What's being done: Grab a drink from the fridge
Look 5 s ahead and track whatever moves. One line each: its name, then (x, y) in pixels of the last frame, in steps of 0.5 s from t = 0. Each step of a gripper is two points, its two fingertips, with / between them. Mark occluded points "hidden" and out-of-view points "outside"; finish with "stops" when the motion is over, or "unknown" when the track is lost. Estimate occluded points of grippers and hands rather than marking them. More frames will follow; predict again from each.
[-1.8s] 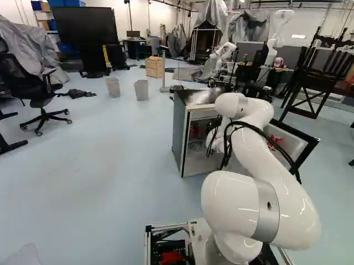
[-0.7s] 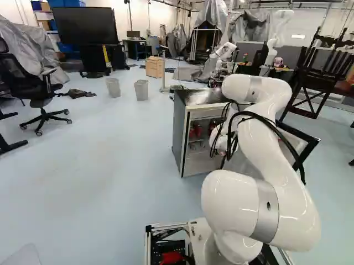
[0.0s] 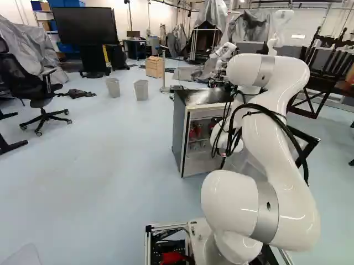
red soda can: (213, 129) (213, 128) (213, 126) (214, 125) (215, 123) (215, 120) (216, 116) (217, 111) (217, 106) (217, 101) (216, 98)
robot's right gripper: (210, 131)/(216, 132) (209, 131)/(216, 131) (210, 129)/(216, 130) (211, 125)/(217, 126) (212, 122)/(219, 122) (213, 118)/(220, 118) (214, 112)/(222, 112) (215, 106)/(222, 106) (215, 102)/(222, 102) (214, 98)/(222, 98) (213, 97)/(220, 97)

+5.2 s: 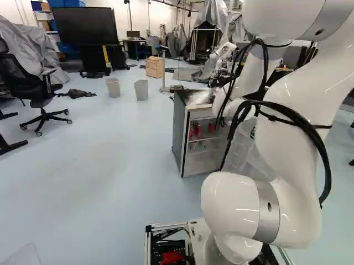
robot's right gripper: (212, 97)/(219, 97) (210, 95)/(217, 95) (209, 93)/(215, 93) (208, 94)/(215, 93) (206, 94)/(216, 93) (204, 96)/(222, 94) (210, 98)/(230, 96) (221, 100)/(242, 100) (232, 101)/(255, 104) (244, 104)/(268, 109) (255, 108)/(279, 115)

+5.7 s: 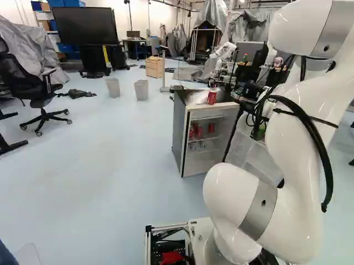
robot's right gripper: (266, 109)/(291, 116) (272, 108)/(296, 115) (274, 108)/(298, 115) (272, 111)/(296, 119) (270, 114)/(294, 122) (268, 115)/(292, 123) (267, 114)/(291, 122) (268, 115)/(291, 123) (268, 117)/(292, 125) (269, 119)/(294, 127) (271, 120)/(296, 130)

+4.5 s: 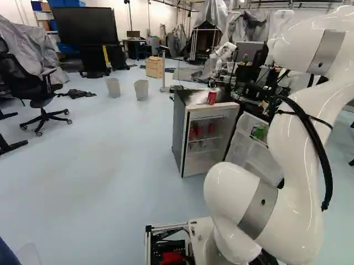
black mini fridge door with white shelves: (266, 152) (263, 153) (261, 155) (257, 156) (252, 157) (247, 158) (242, 158) (237, 159) (231, 159) (225, 159) (223, 158)
robot's right gripper: (269, 119)/(294, 127) (271, 120)/(296, 130) (271, 122)/(297, 132) (270, 125)/(296, 135) (267, 128)/(295, 139) (263, 131)/(292, 143) (259, 133)/(287, 145) (252, 134)/(280, 146) (244, 135)/(273, 146) (236, 135)/(264, 144) (235, 134)/(262, 143)

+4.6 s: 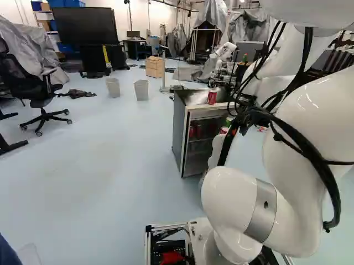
robot's right gripper: (234, 134)/(262, 144) (236, 134)/(263, 143) (241, 132)/(269, 142) (248, 133)/(278, 143) (249, 135)/(278, 141) (248, 136)/(276, 139) (246, 137)/(271, 137) (244, 135)/(269, 134) (241, 136)/(265, 134) (238, 135)/(261, 133) (234, 134)/(257, 131)

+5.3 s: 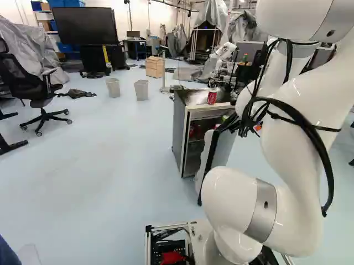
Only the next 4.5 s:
black mini fridge door with white shelves: (217, 156) (216, 155) (214, 153) (213, 152) (213, 150) (212, 149) (211, 147) (211, 146) stops
robot's right gripper: (232, 132)/(254, 129) (228, 130)/(249, 126) (224, 128)/(244, 124) (219, 128)/(239, 123) (213, 128)/(232, 122) (207, 127)/(225, 120) (203, 125)/(221, 118) (202, 123)/(220, 116) (202, 122)/(219, 115) (201, 120)/(218, 114)

